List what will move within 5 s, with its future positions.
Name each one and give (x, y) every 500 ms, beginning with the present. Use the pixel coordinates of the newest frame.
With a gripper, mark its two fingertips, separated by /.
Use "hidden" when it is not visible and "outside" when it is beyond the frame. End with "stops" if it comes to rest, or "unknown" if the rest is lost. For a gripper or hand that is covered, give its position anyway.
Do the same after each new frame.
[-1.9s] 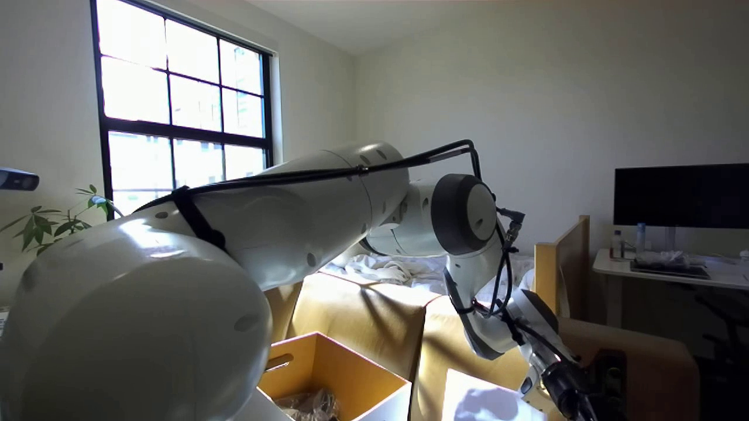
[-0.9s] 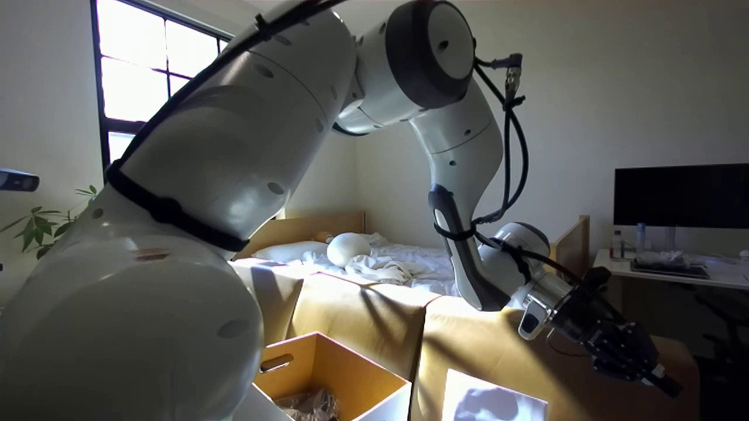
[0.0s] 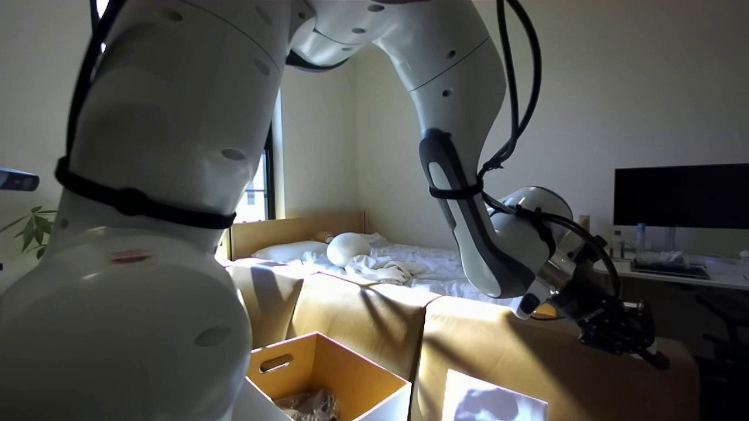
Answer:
gripper: (665, 364)/(666, 364) outside outside outside outside outside outside outside outside outside outside

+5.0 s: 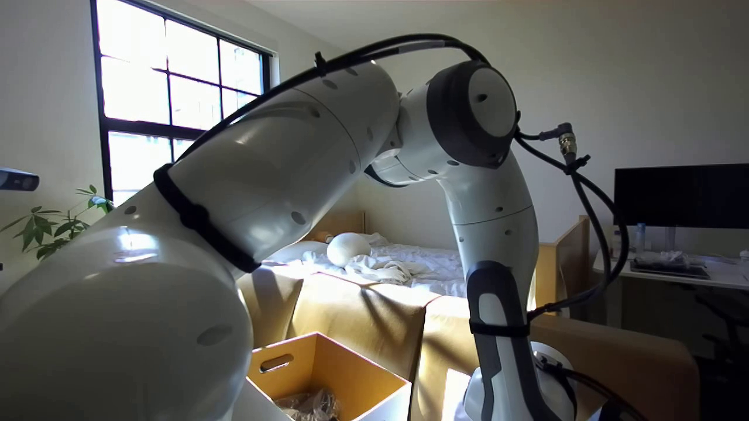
yellow book: hidden hidden hidden (571, 384) (465, 379) (374, 365) (302, 338) (302, 337) (335, 385) (330, 386) (287, 405)
gripper: outside outside outside (542, 351)/(557, 343) (443, 340)/(457, 334) (355, 317)/(370, 313) (272, 309)/(288, 303) (267, 280)/(279, 272) (303, 365)/(315, 354) (299, 365)/(311, 354) (265, 387)/(278, 375)

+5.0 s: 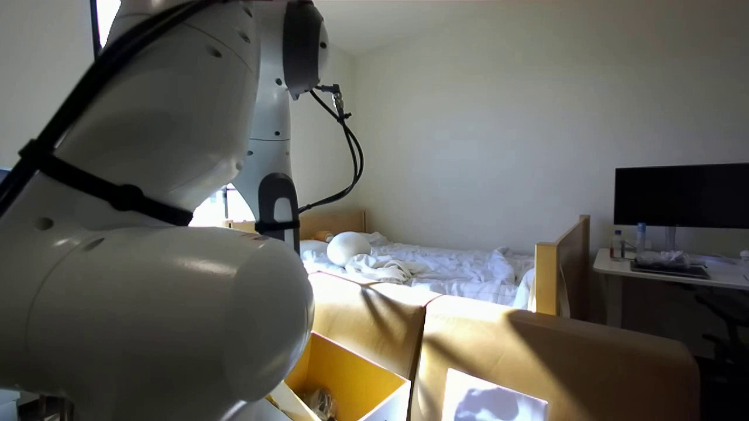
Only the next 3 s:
yellow book: (287, 405) (279, 406) (272, 410) hidden hidden hidden hidden
gripper: (265, 387)/(278, 375) (261, 394)/(270, 379) (269, 387)/(286, 360) (303, 334)/(326, 307) (356, 289)/(382, 267) (460, 320)/(499, 299) (579, 401)/(655, 393)

